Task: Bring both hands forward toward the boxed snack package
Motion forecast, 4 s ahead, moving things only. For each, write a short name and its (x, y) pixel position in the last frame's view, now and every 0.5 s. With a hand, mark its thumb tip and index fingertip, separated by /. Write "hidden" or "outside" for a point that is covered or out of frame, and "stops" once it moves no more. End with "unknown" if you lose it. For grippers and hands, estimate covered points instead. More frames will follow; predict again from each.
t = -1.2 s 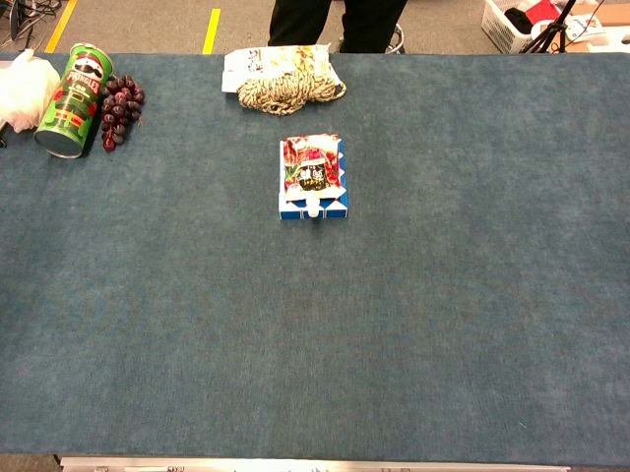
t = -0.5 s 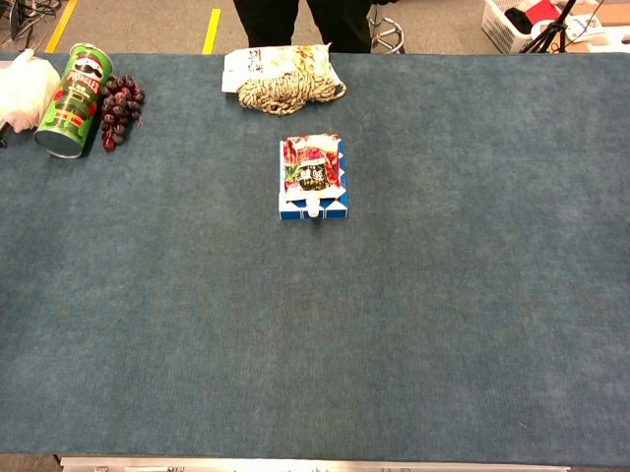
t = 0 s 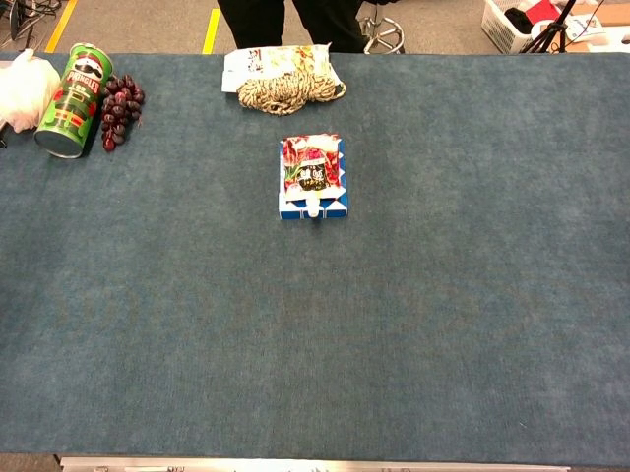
left five-fingered robot hand: outside outside outside outside outside outside (0, 170)/(13, 104) (0, 167)/(19, 100) (0, 187)/(0, 118)
right five-fingered robot hand: outside outside outside outside outside outside (623, 147)/(572, 89) (593, 215)/(467, 168) (584, 255)/(450, 220)

